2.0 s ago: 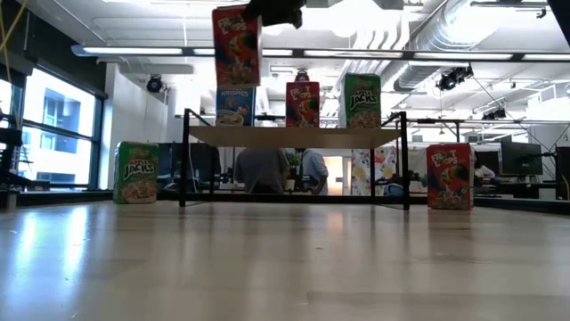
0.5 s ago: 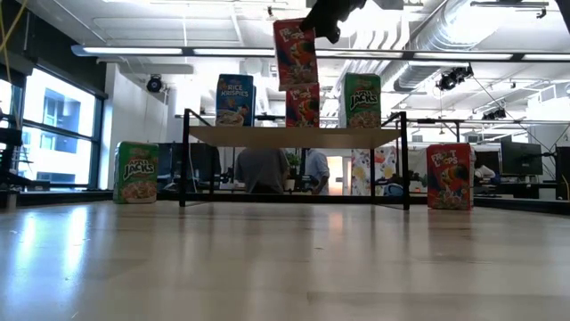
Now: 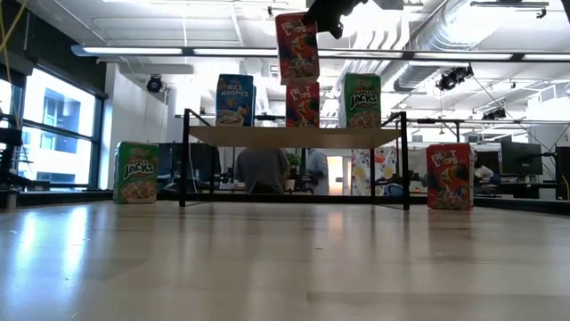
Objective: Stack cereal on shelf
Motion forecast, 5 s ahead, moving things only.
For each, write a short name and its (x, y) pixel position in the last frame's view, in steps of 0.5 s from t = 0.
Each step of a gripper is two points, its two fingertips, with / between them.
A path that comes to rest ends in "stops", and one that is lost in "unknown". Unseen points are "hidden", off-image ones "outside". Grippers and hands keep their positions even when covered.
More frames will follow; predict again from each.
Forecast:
red Froot Loops box: (297, 48) (304, 41) (302, 57) (304, 86) (303, 93) (303, 97) stops
robot's right gripper: (304, 20)/(304, 30) (310, 12)/(310, 22) (312, 32)/(313, 40) (310, 60)/(311, 66) (311, 69)/(312, 74) (309, 73)/(310, 78) (309, 74)/(311, 81) (309, 74)/(310, 81) (306, 73)/(308, 78) (305, 70)/(307, 76) (304, 67)/(308, 75)

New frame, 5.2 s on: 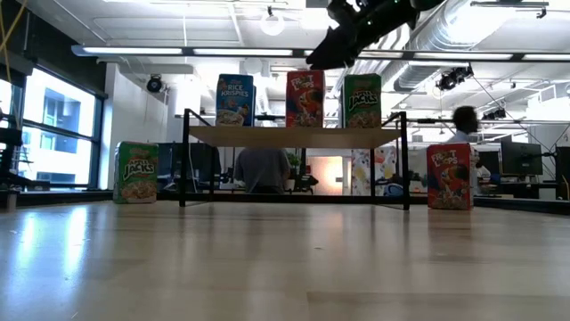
robot's right gripper: (306, 60)/(310, 68) (318, 35)/(323, 47) (319, 64)/(330, 74) (313, 79)/(326, 87) (309, 84)/(321, 91) (324, 63)/(337, 73) (386, 55)/(399, 63) (432, 65)/(443, 70) (437, 87)/(447, 92) (439, 122)/(452, 128) (442, 136)/(457, 139)

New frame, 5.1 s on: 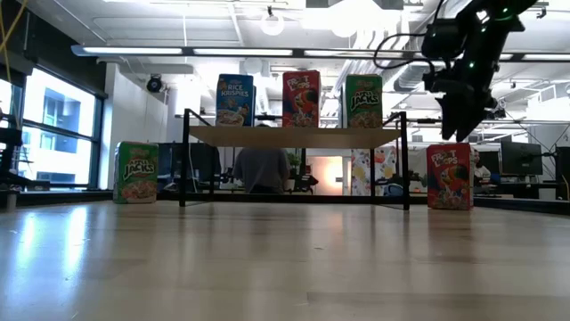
red Froot Loops box: (450, 177) (450, 177) (450, 177) (449, 176) (455, 172) (458, 159) (417, 135) (376, 112) (336, 93) (308, 88) (302, 92)
robot's right gripper: (442, 141)/(457, 143) (447, 150)/(460, 151) (447, 149)/(458, 151) (451, 150)/(459, 151) (454, 148)/(460, 149) (475, 130)/(481, 133) (458, 92)/(463, 101) (398, 71)/(402, 79) (343, 57)/(343, 63) (318, 57)/(318, 62) (314, 63)/(314, 67)

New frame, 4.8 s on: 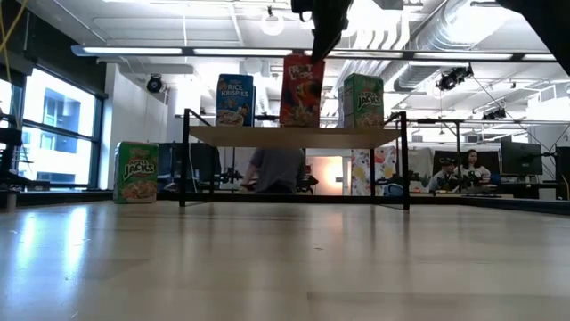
robot's right gripper: (314, 61)/(314, 66) (313, 66)/(313, 69) (312, 69)/(313, 72) (311, 71)/(312, 75) (309, 70)/(310, 74) (309, 70)/(310, 74) (310, 71)/(311, 75) (312, 61)/(313, 66) (339, 47)/(341, 54) (359, 59)/(361, 66) (358, 81)/(360, 86)

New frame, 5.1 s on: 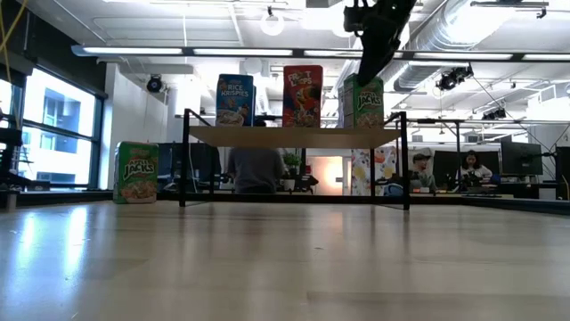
robot's right gripper: (358, 82)/(361, 86) (351, 80)/(356, 85) (343, 45)/(349, 56) (367, 33)/(372, 47) (420, 19)/(424, 37) outside/(492, 21) outside outside outside outside outside

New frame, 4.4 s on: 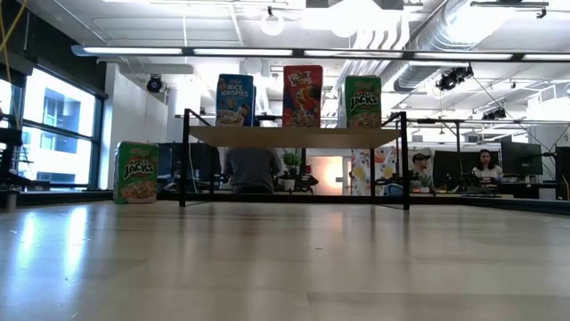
blue Rice Krispies box: hidden hidden hidden (493, 120) (402, 129) (357, 142) (328, 157) (320, 164) stops
robot's right gripper: outside outside outside (532, 82)/(520, 97) (407, 98)/(405, 107) (345, 120)/(348, 125) (331, 130)/(336, 135) (325, 137)/(332, 142) (322, 134)/(332, 142) (318, 77)/(326, 86) (366, 17)/(369, 34)

